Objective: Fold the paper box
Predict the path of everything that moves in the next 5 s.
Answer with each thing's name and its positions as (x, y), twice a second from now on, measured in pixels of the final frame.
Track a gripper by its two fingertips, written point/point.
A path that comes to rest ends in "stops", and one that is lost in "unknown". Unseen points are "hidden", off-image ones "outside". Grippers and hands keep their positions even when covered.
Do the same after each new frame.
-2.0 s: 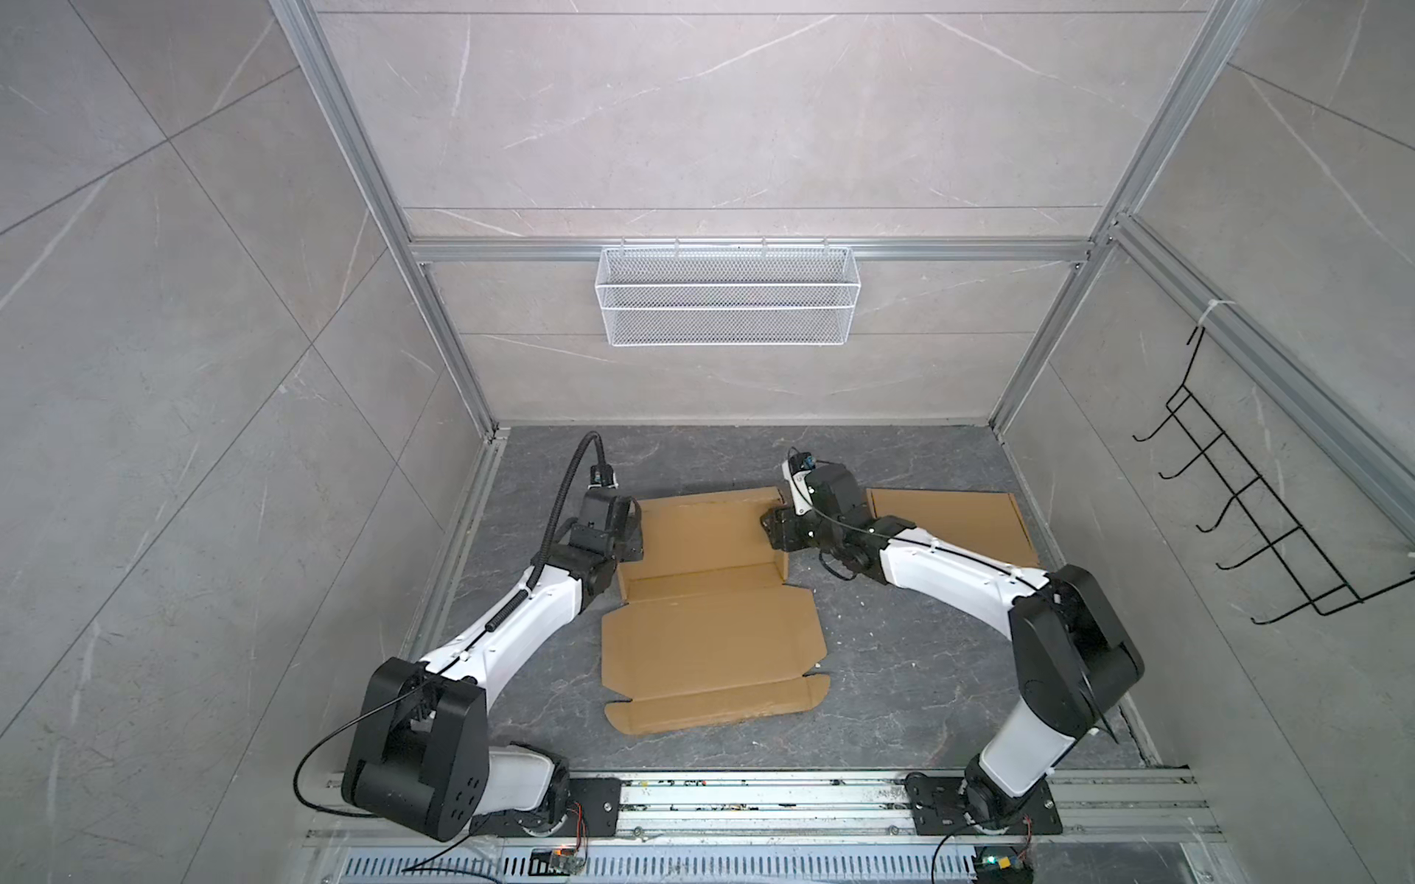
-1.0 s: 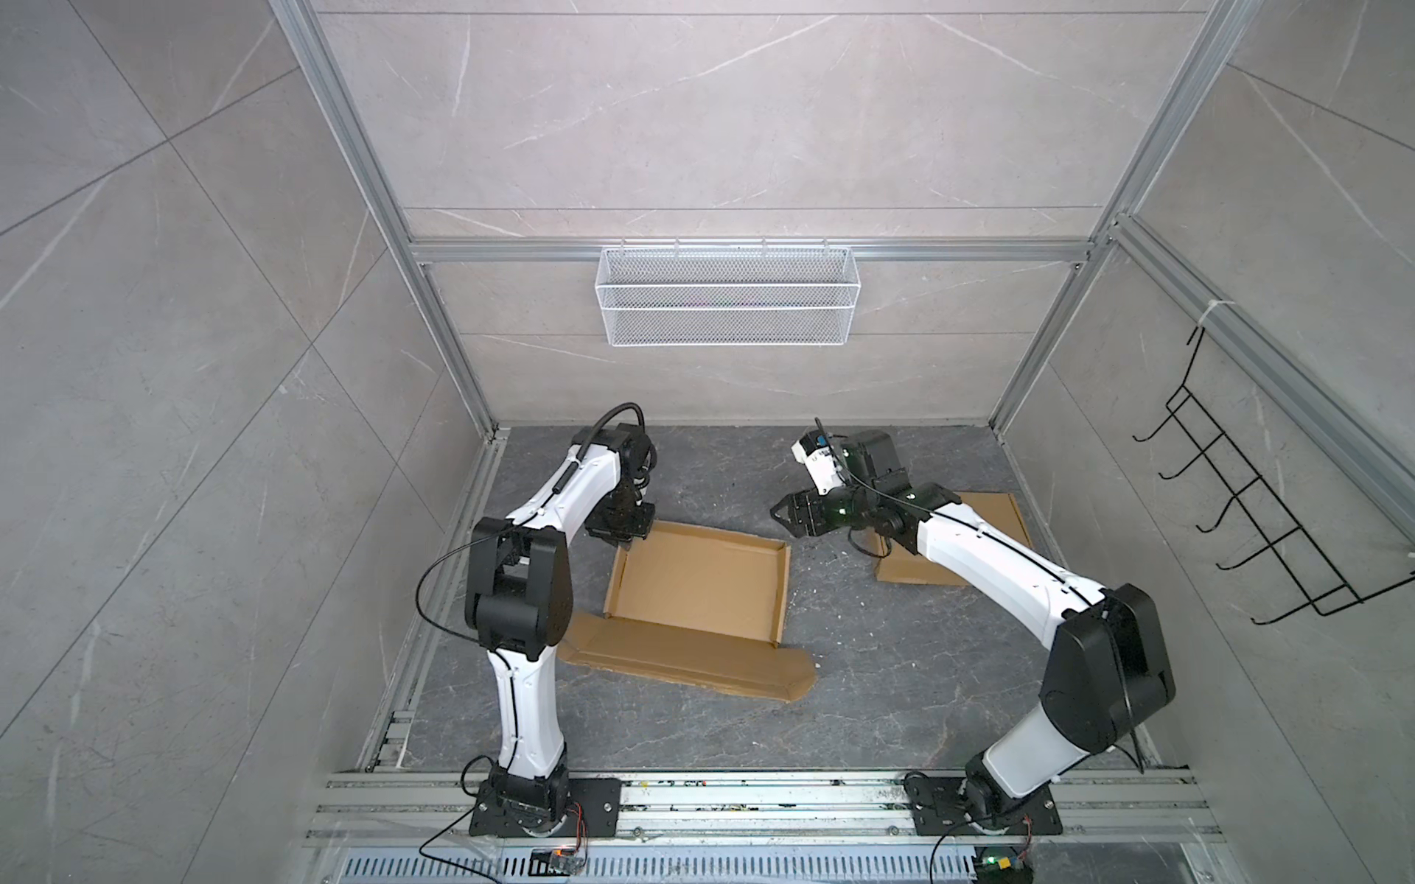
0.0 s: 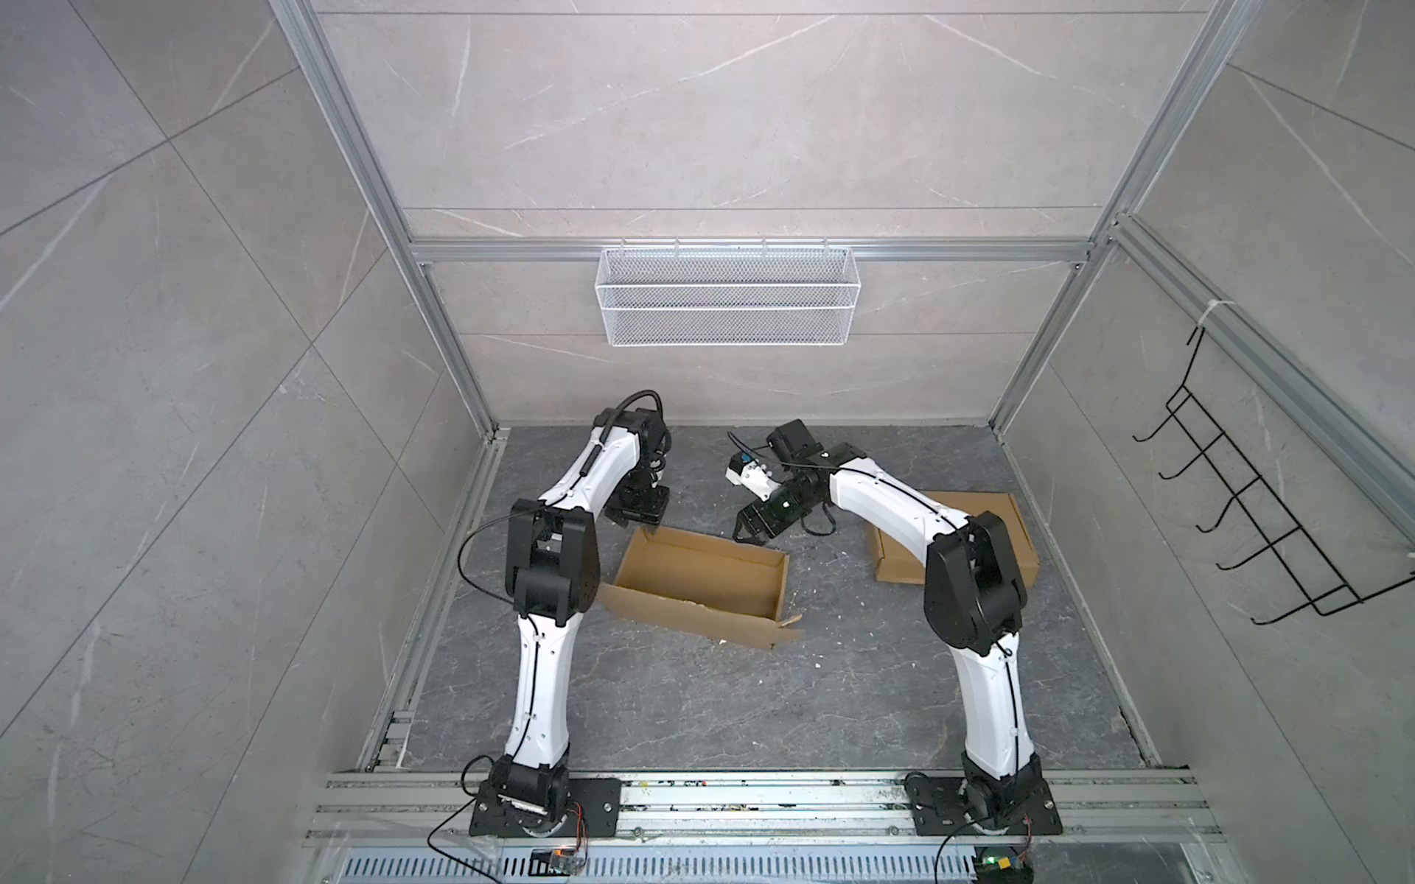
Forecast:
brown cardboard mailer box: (694, 586) (696, 586) (695, 583) (692, 572) (705, 574) (707, 566) (701, 566) (701, 566) (701, 554) (706, 513) (721, 508)
left gripper: (652, 528)/(619, 524) (632, 511)/(579, 504) (603, 518)/(546, 517) (591, 521)/(550, 514) (579, 515)/(569, 473) (566, 511)/(555, 469) (574, 535)/(561, 498) (583, 564)/(566, 532) stops
right gripper: (736, 533)/(752, 544) (727, 550)/(743, 559) (736, 542)/(749, 550) (769, 549)/(781, 556) (787, 575)/(798, 585) (762, 567)/(776, 579) (739, 521)/(755, 535) (720, 519)/(735, 531) (740, 522)/(753, 531) (778, 535)/(790, 545) (789, 544)/(798, 557)

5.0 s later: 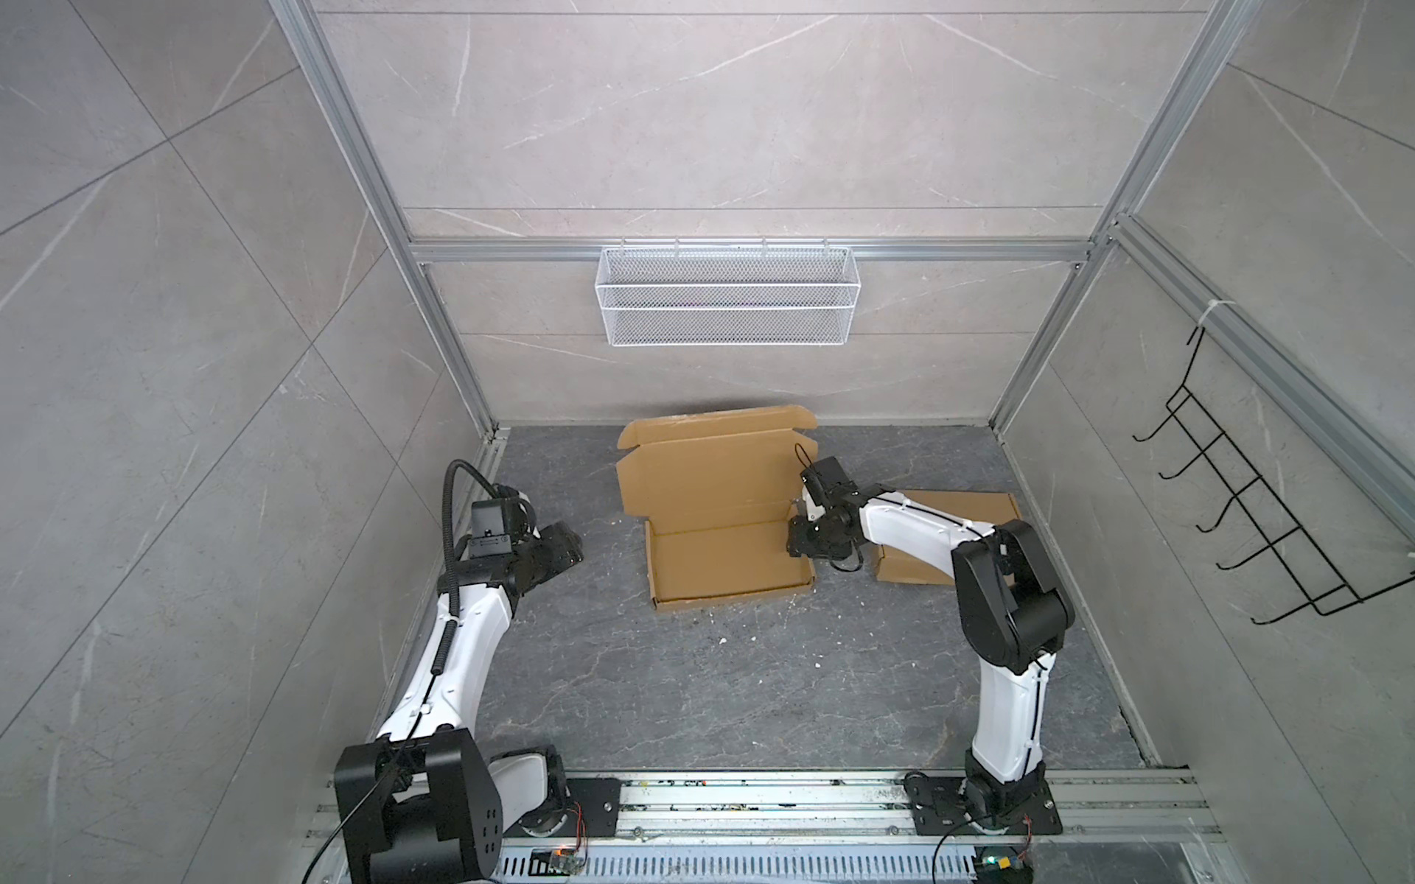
left gripper: (581, 557)/(568, 526) (577, 537)/(566, 506) (581, 526)/(573, 493) (607, 522)/(603, 492) (626, 509)/(622, 479) (637, 488)/(634, 456) stops
right gripper: (789, 544)/(798, 557) (807, 508)/(814, 533) (827, 483)/(838, 509) (818, 458)/(838, 487) (803, 446)/(819, 476) (796, 434)/(798, 466) stops

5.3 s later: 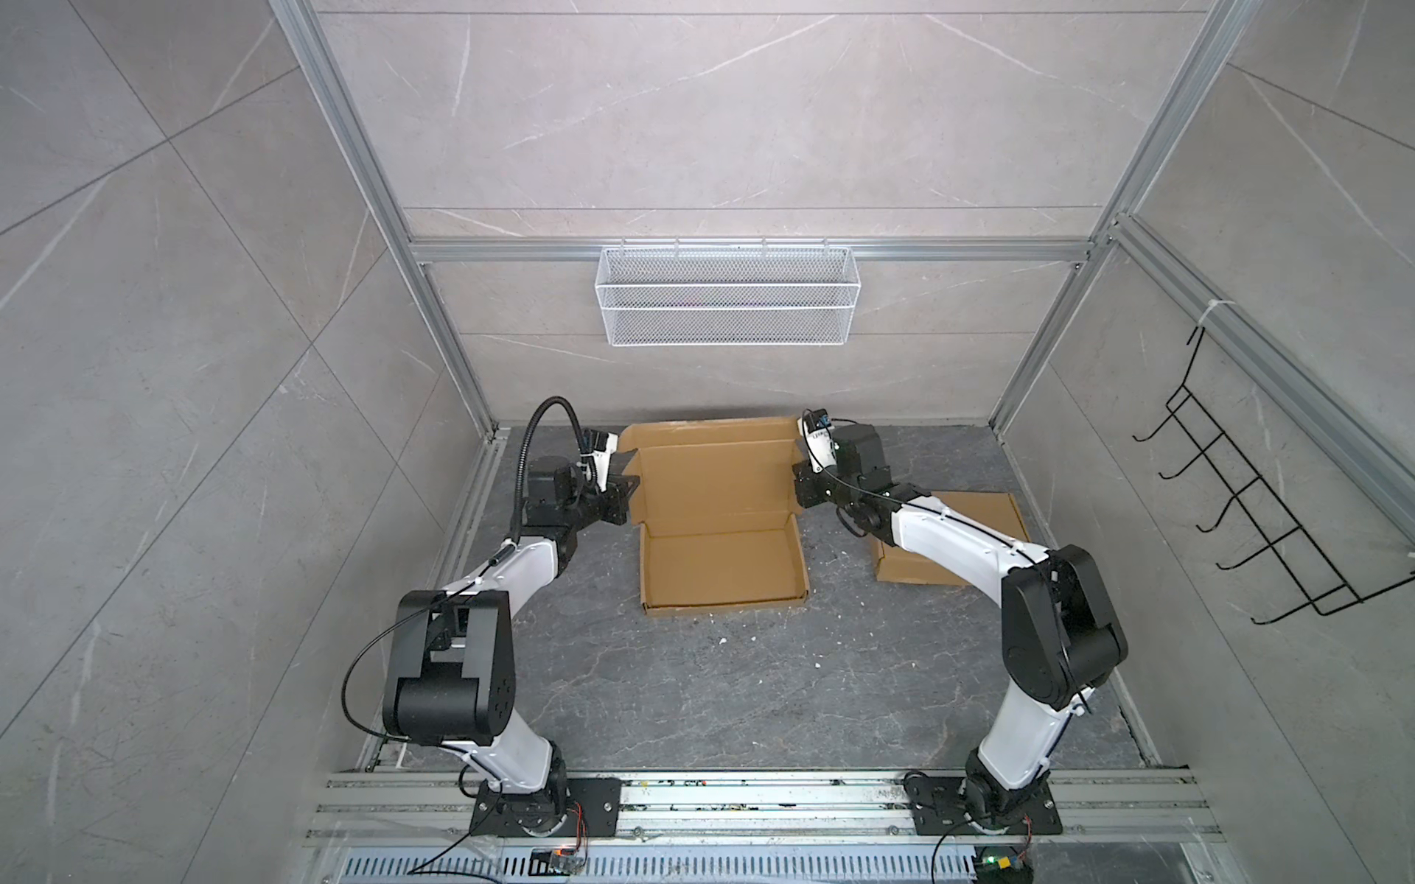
brown cardboard mailer box: (716, 513) (716, 507) (716, 504) (721, 522) (725, 530) (727, 537) (731, 537) (732, 537) (732, 548) (741, 555) (742, 560)
left gripper: (641, 482)/(637, 451) (643, 482)/(639, 447) (641, 482)/(634, 449) (648, 493)/(639, 464) (650, 504)/(641, 475) (652, 511)/(643, 484) (660, 534)/(649, 507) (661, 537)/(652, 511) (659, 544)/(652, 518) (663, 550)/(657, 526) (665, 554)/(658, 528)
right gripper: (798, 440)/(794, 469) (798, 443)/(792, 472) (794, 451)/(785, 480) (794, 473)/(783, 502) (794, 486)/(783, 515) (796, 497)/(785, 526) (800, 509)/(787, 536) (800, 511)/(789, 537) (800, 525)/(789, 552) (806, 534)/(806, 565) (819, 547)/(831, 581)

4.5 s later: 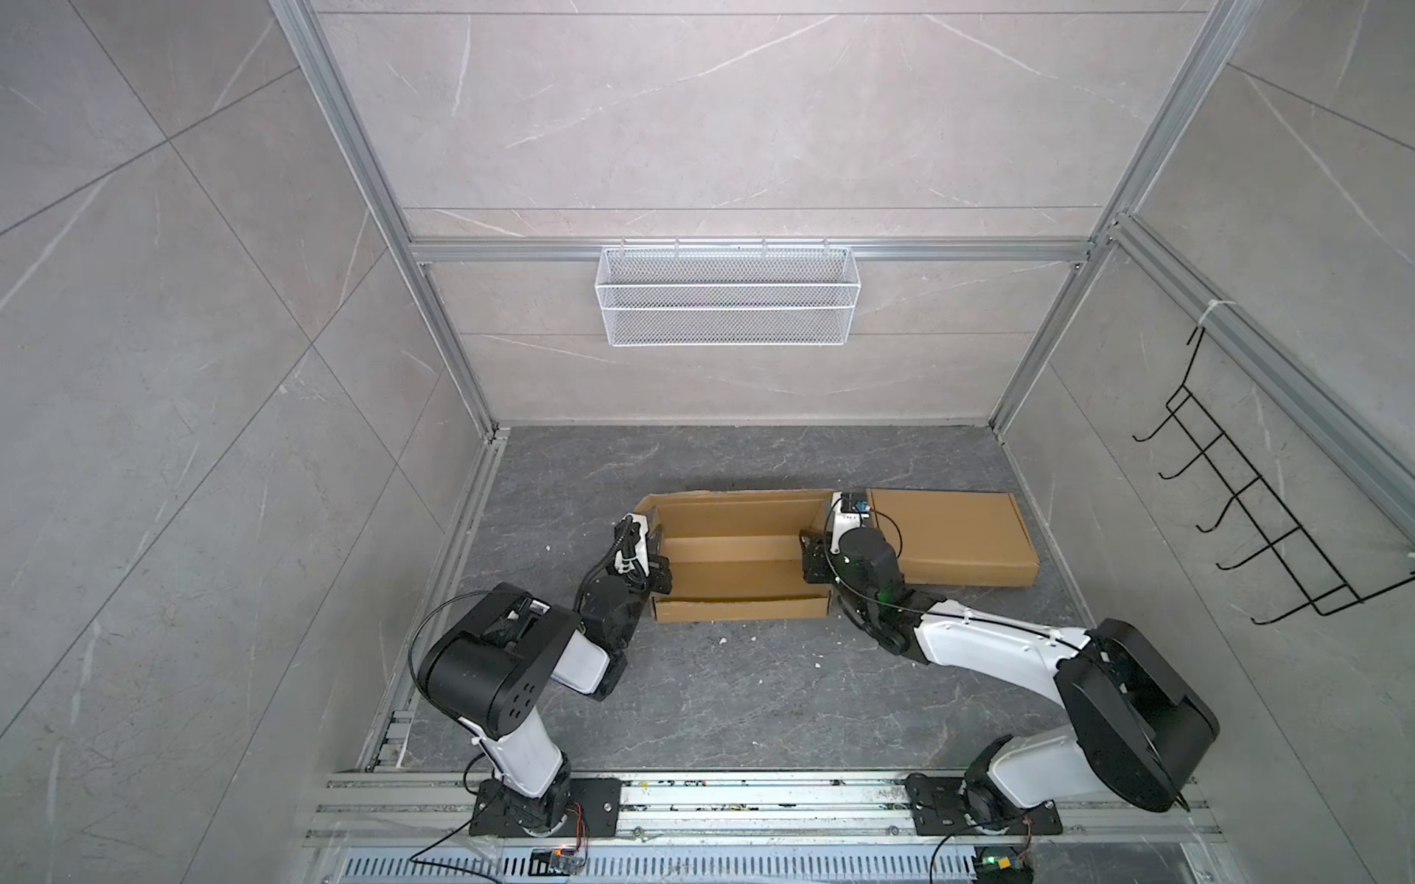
left gripper: (663, 550)/(657, 526) (665, 553)/(658, 527) (665, 555)/(659, 528) (665, 555)/(659, 528) (665, 555)/(659, 528) (665, 556)/(659, 531) (665, 573)/(660, 549) (656, 583)/(651, 559) (644, 579)/(640, 556) (638, 558)/(637, 530) (658, 529)/(656, 505)
right gripper: (805, 533)/(805, 564) (818, 546)/(829, 580) (806, 527)/(830, 558) (764, 506)/(795, 530) (732, 511)/(767, 528) (723, 525)/(758, 540) (722, 554)/(755, 568) (721, 570)/(754, 582) (724, 577)/(757, 588) (727, 591)/(760, 604) (725, 600)/(758, 616)

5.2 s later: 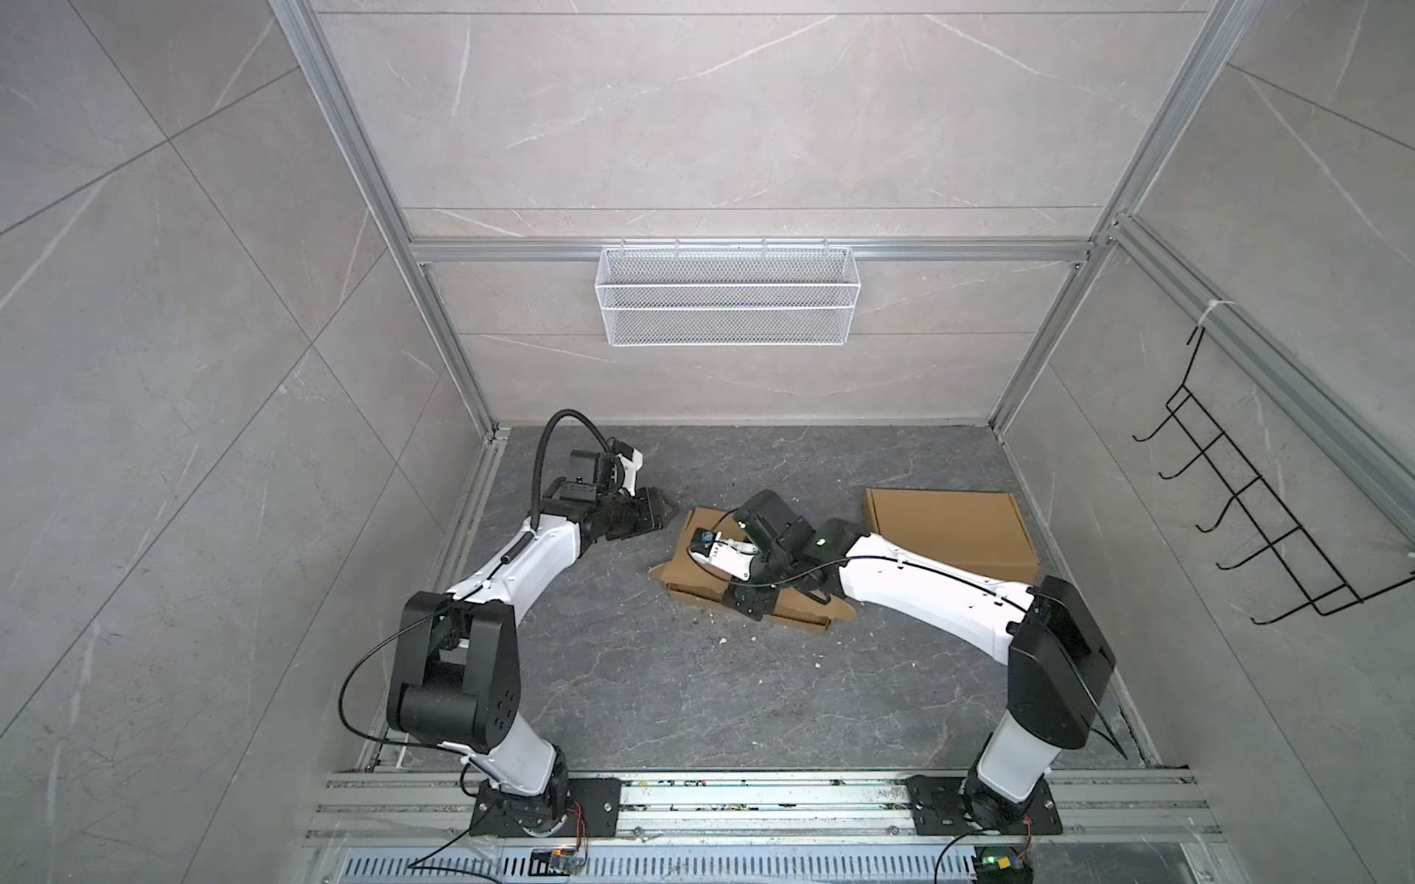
brown cardboard mailer box: (754, 568) (754, 568) (754, 568) (754, 569) (754, 574) (754, 575) (754, 575) (720, 575) (711, 575) stops
left gripper: (677, 515)/(672, 497) (679, 526)/(673, 512) (678, 536)/(673, 522) (685, 552)/(681, 540) (676, 574)/(683, 558) (674, 574)/(687, 558) (676, 551)/(688, 539) (647, 567)/(661, 549) (633, 571)/(647, 552) stops
right gripper: (723, 601)/(756, 619) (766, 558)/(793, 578) (824, 561)/(846, 575) (823, 578)/(845, 592) (823, 584)/(845, 598) (821, 575)/(845, 590) (810, 569)/(839, 584) (772, 554)/(803, 571) (764, 557)/(797, 576) (767, 567)/(800, 587) (765, 570)/(800, 590)

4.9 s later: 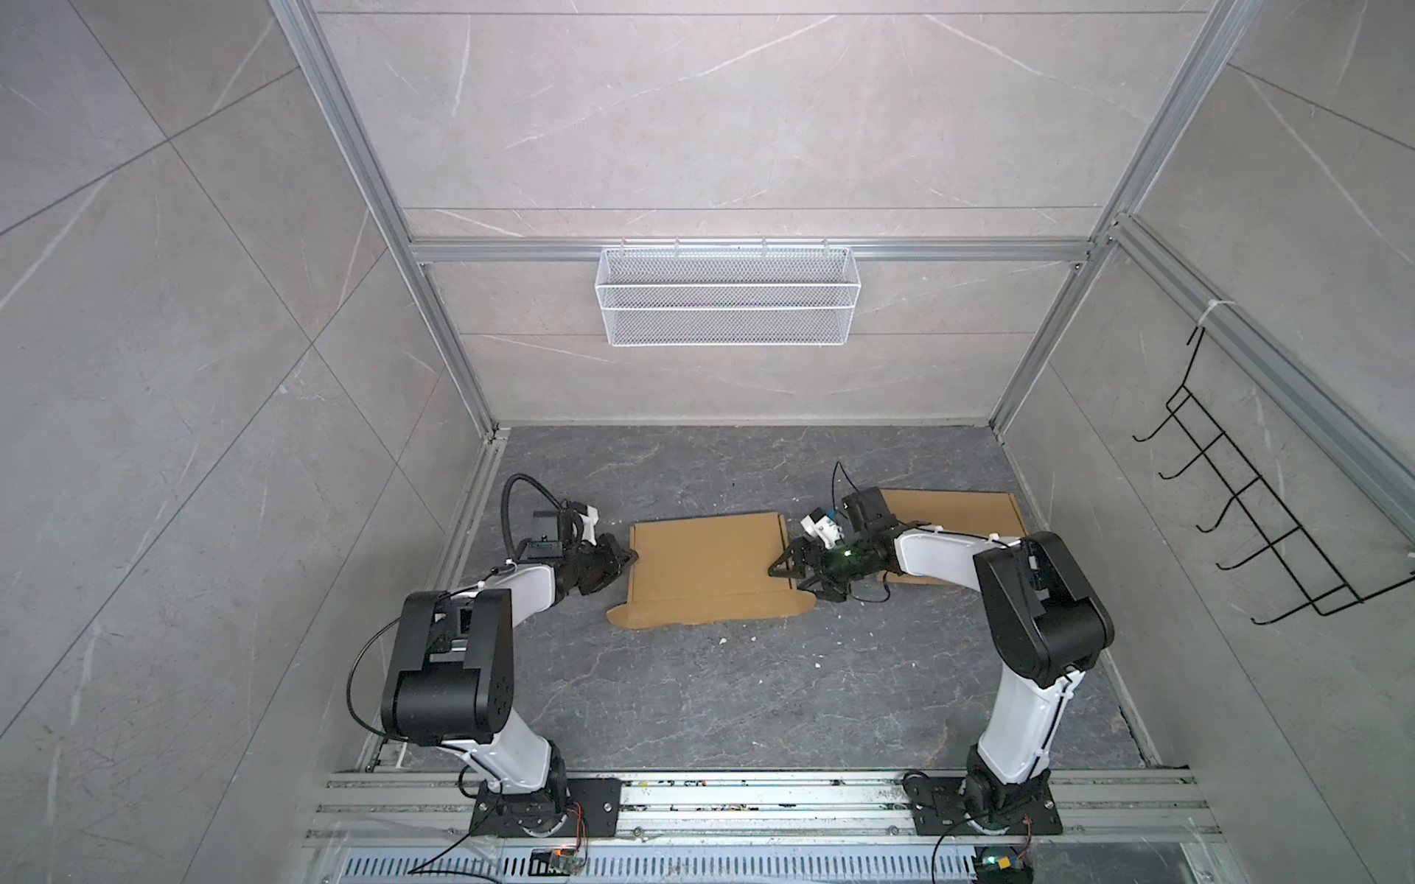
left gripper: (626, 570)/(637, 552) (626, 570)/(637, 552) (623, 570)/(634, 552) (630, 562)/(642, 539) (664, 574)/(675, 541) (700, 610)/(708, 572) (707, 608)/(717, 573) (710, 603)/(720, 573) (715, 598)/(724, 571) (716, 586)/(725, 558) (713, 580)/(723, 546)
right gripper: (767, 570)/(800, 590) (758, 568)/(800, 588) (752, 564)/(796, 586) (750, 557)/(793, 586) (753, 552)/(789, 588) (757, 546)/(786, 584) (757, 546)/(786, 583) (757, 550)/(781, 586) (758, 550)/(771, 588) (771, 531)/(776, 574) (818, 507)/(830, 551)

